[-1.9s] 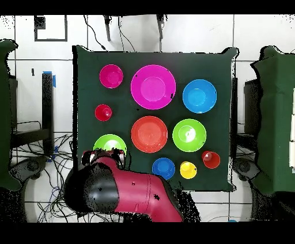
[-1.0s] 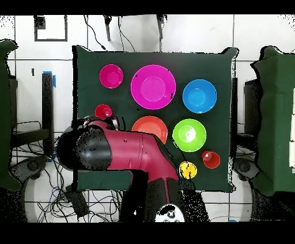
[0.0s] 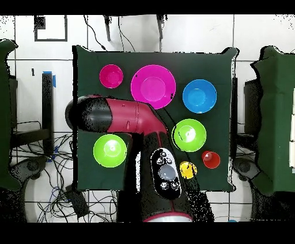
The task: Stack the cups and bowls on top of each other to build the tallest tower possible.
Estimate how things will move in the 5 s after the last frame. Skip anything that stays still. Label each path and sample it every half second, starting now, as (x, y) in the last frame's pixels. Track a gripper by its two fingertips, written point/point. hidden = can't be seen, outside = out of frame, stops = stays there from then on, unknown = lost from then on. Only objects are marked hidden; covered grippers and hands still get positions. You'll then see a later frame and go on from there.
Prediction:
gripper: (95, 102)/(106, 101) (95, 104)/(106, 103) (94, 96)/(104, 95) (103, 90)/(112, 89) (108, 91)/(117, 89) (110, 96)/(120, 94) (114, 101)/(123, 99) (117, 112)/(126, 110) (114, 122)/(123, 121) (110, 123)/(119, 122) (105, 120)/(115, 119)

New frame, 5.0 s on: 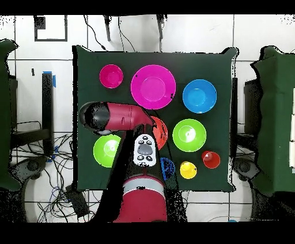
gripper: (105, 120)/(115, 119) (103, 117)/(113, 117) (104, 115)/(113, 114) (105, 110)/(114, 110) (106, 109)/(115, 109) (106, 112)/(114, 112) (102, 116)/(110, 115) (106, 111)/(106, 111) (106, 110)/(106, 110) (107, 108)/(107, 108) (117, 99)/(117, 99)

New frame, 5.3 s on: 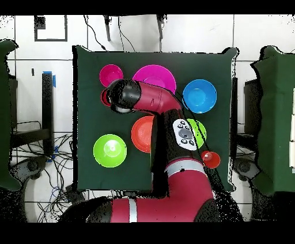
small red cup: (110, 98) (105, 99) (105, 92) (112, 87) (122, 83) (131, 77) (140, 74) (149, 74) (153, 77) (153, 81) (155, 83)
gripper: (120, 98)/(120, 98) (114, 99)/(114, 99) (114, 91)/(114, 91) (121, 88)/(121, 88) (131, 84)/(131, 84) (140, 78)/(140, 78) (149, 74)/(149, 74) (155, 76)/(155, 76) (159, 78)/(159, 78) (156, 82)/(158, 81) (154, 82)/(163, 81)

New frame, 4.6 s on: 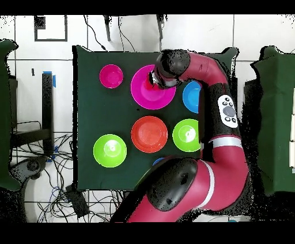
gripper: (153, 83)/(160, 81) (155, 82)/(163, 80) (154, 83)/(163, 81) (159, 82)/(159, 82) (159, 81)/(159, 81) (159, 82)/(160, 81) (153, 83)/(162, 81) (142, 86)/(151, 83) (130, 87)/(138, 82) (132, 87)/(141, 83) (138, 85)/(147, 81)

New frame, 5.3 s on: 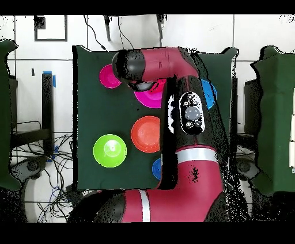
gripper: (141, 81)/(150, 77) (139, 74)/(148, 69) (140, 72)/(148, 68) (145, 79)/(153, 75) (148, 86)/(156, 81) (149, 91)/(156, 87) (150, 91)/(157, 87) (152, 88)/(159, 85) (152, 88)/(159, 84) (153, 87)/(159, 84) (159, 78)/(159, 78)

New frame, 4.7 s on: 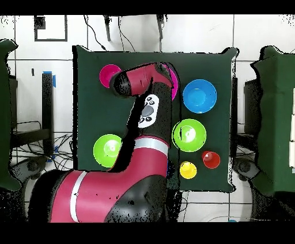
gripper: (156, 81)/(158, 80) (159, 79)/(159, 79) (157, 77)/(157, 77) (160, 76)/(160, 76) (161, 78)/(161, 78) (159, 84)/(159, 84) (157, 84)/(157, 84) stops

